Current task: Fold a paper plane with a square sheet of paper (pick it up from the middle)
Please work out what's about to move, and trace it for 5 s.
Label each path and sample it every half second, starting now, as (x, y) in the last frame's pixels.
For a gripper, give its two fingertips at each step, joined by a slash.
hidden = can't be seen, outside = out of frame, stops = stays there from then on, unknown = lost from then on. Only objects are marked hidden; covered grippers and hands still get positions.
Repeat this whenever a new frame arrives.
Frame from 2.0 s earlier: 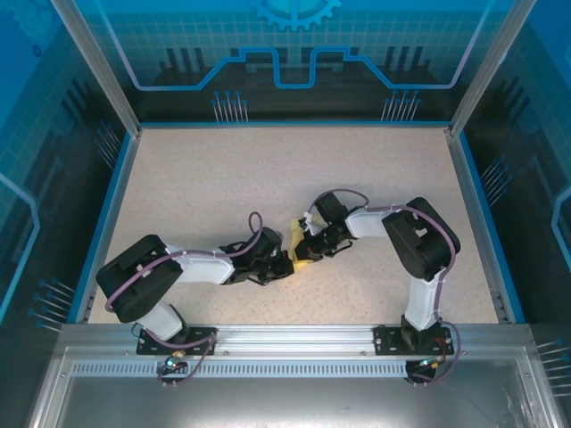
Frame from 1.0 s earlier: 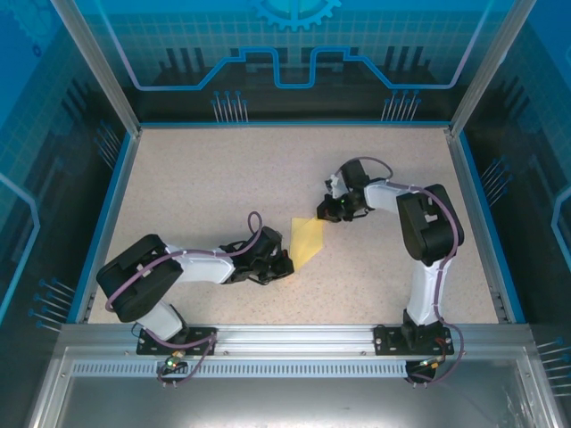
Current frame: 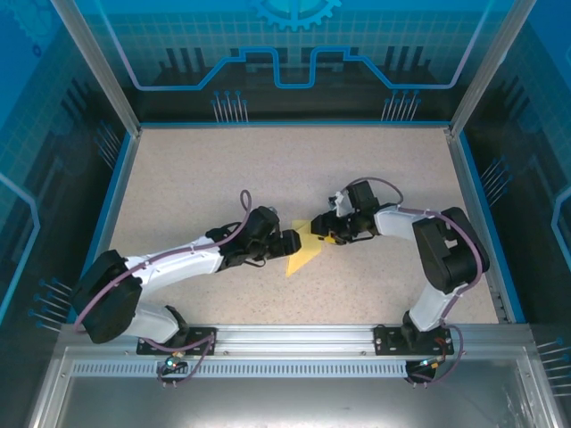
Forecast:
yellow folded paper: (304, 243) (304, 243) (305, 243) (305, 243) (305, 243) (302, 234) (296, 220) (294, 214) (293, 212) (288, 213) (281, 216)
robot's left gripper: (274, 249)/(296, 244) (259, 254)/(286, 246) (253, 254)/(280, 244) (253, 254)/(280, 244) (253, 254)/(280, 244) (249, 259)/(275, 248) (270, 244)/(289, 232) (287, 235)/(299, 222) (282, 239)/(294, 225) (288, 225)/(289, 223) (272, 224)/(273, 224)
robot's right gripper: (310, 233)/(319, 238) (302, 232)/(309, 236) (303, 234)/(312, 238) (305, 233)/(315, 237) (298, 232)/(308, 237) (297, 241)/(298, 241) (293, 217)/(293, 217) (289, 211)/(289, 211) (289, 210)/(289, 210) (288, 212)/(289, 213) (300, 208)/(316, 215)

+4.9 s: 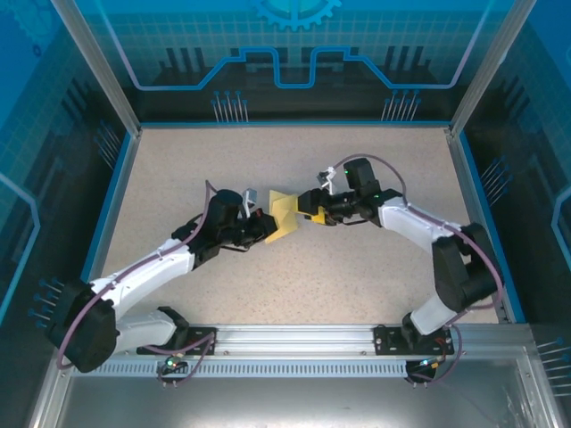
yellow folded paper: (282, 215) (279, 222) (277, 228) (275, 234) (275, 236) (290, 238) (294, 237) stops
robot's left gripper: (277, 227)/(278, 227) (250, 230)/(251, 230) (275, 240)/(292, 242) (236, 233)/(265, 224) (206, 248)/(235, 234) (207, 249)/(236, 235) (214, 252)/(242, 237) (242, 249)/(262, 235) (268, 255)/(282, 244) (276, 248)/(285, 241) (276, 250)/(288, 242)
robot's right gripper: (294, 209)/(305, 217) (329, 212)/(353, 217) (340, 221)/(364, 228) (299, 235)/(321, 236) (262, 255)/(281, 252) (285, 263)/(301, 253) (286, 247)/(306, 244) (289, 246)/(308, 247) (293, 242)/(309, 247) stops

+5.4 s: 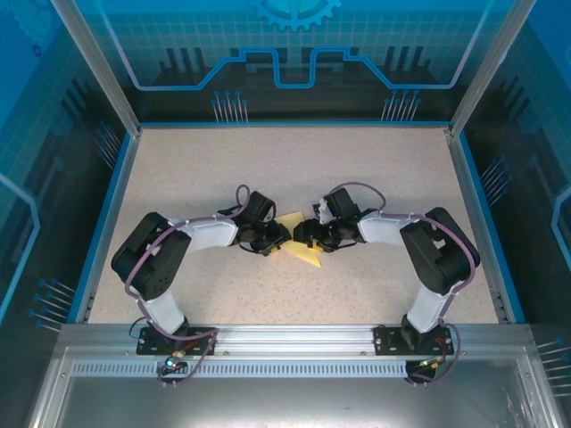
yellow folded paper: (294, 235) (295, 236) (294, 236) (286, 234) (284, 236) (283, 236) (283, 236) (283, 235) (283, 236) (282, 235) (283, 226)
robot's left gripper: (279, 248)/(288, 242) (283, 245)/(289, 240) (286, 242)/(286, 242) (275, 241)/(275, 241) (270, 247)/(270, 247) (269, 248)/(269, 248) (268, 247)/(268, 247) (268, 247)/(268, 247) (267, 247)/(268, 246) (249, 242)/(259, 233) (240, 243)/(252, 231)
robot's right gripper: (294, 241)/(309, 246) (295, 241)/(309, 247) (297, 243)/(311, 245) (284, 237)/(306, 222) (280, 264)/(292, 242) (276, 264)/(285, 243) (277, 262)/(285, 244) (279, 260)/(286, 244) (280, 255)/(283, 248) (284, 248)/(284, 248) (291, 239)/(291, 239)

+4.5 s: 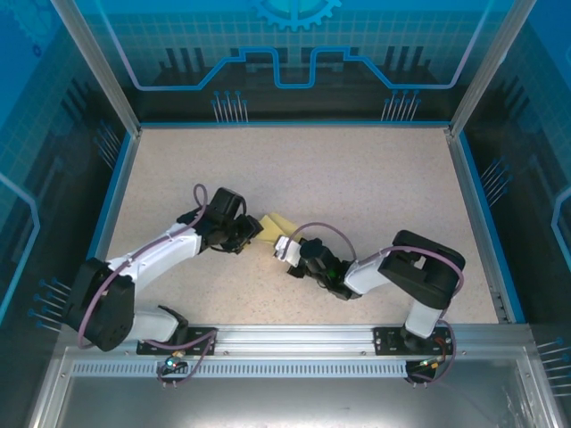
yellow folded paper: (282, 235) (283, 226) (288, 230) (287, 238) (290, 241) stops
robot's left gripper: (249, 242)/(259, 232) (240, 243)/(252, 231) (249, 244)/(261, 234) (268, 242)/(276, 237) (279, 243)/(284, 239) (283, 248)/(288, 245) stops
robot's right gripper: (284, 248)/(284, 248) (292, 238)/(292, 238) (296, 236)/(296, 236) (292, 245)/(292, 245) (296, 251)/(296, 251) (296, 251)/(296, 251) (296, 252)/(296, 252) (296, 252)/(296, 252) (296, 252)/(296, 252) (297, 253)/(300, 253) (302, 256)/(306, 257)

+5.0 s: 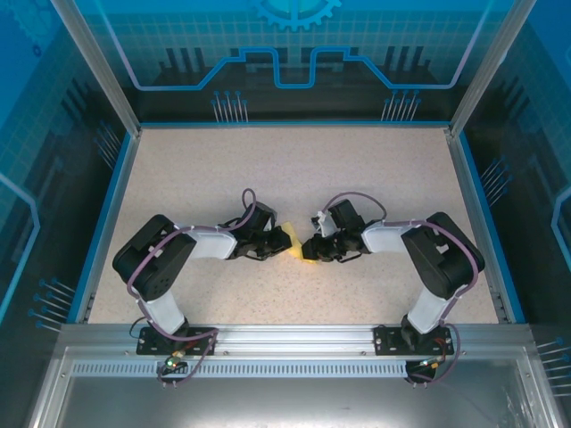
yellow folded paper: (292, 242) (292, 243) (292, 242) (292, 242) (292, 243) (289, 242) (284, 241) (279, 239) (278, 238) (276, 240) (274, 242)
robot's left gripper: (287, 247)/(290, 246) (287, 247)/(289, 246) (287, 247)/(289, 246) (287, 247)/(289, 246) (287, 247)/(289, 246) (284, 243)/(289, 240) (272, 244)/(278, 241) (272, 247)/(278, 244) stops
robot's right gripper: (302, 256)/(306, 257) (304, 257)/(306, 257) (305, 260)/(308, 260) (305, 255)/(309, 255) (307, 261)/(307, 261) (306, 257)/(307, 257) (298, 254)/(299, 254) (293, 261)/(295, 258) (288, 256)/(296, 245) (286, 258)/(291, 246) (285, 253)/(286, 252)

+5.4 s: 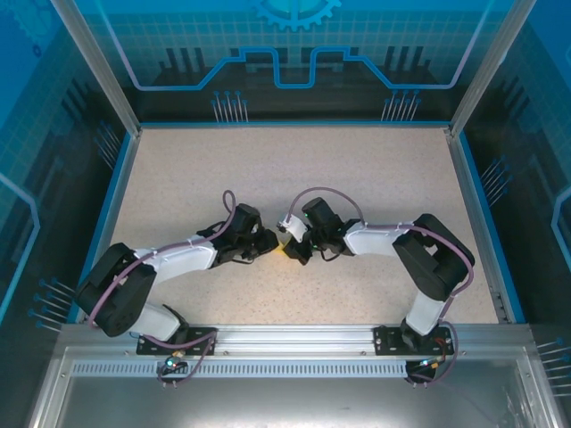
robot's left gripper: (270, 246)/(275, 243) (268, 248)/(274, 246) (263, 251)/(267, 250) (263, 255)/(264, 254) (263, 256)/(264, 256) (263, 255)/(264, 254) stops
robot's right gripper: (284, 250)/(284, 250) (276, 258)/(276, 258) (276, 259)/(277, 257) (277, 261)/(280, 258) (280, 259)/(280, 259) (278, 263)/(278, 263) (277, 262)/(277, 262) (277, 260)/(277, 260) (279, 264)/(279, 264) stops

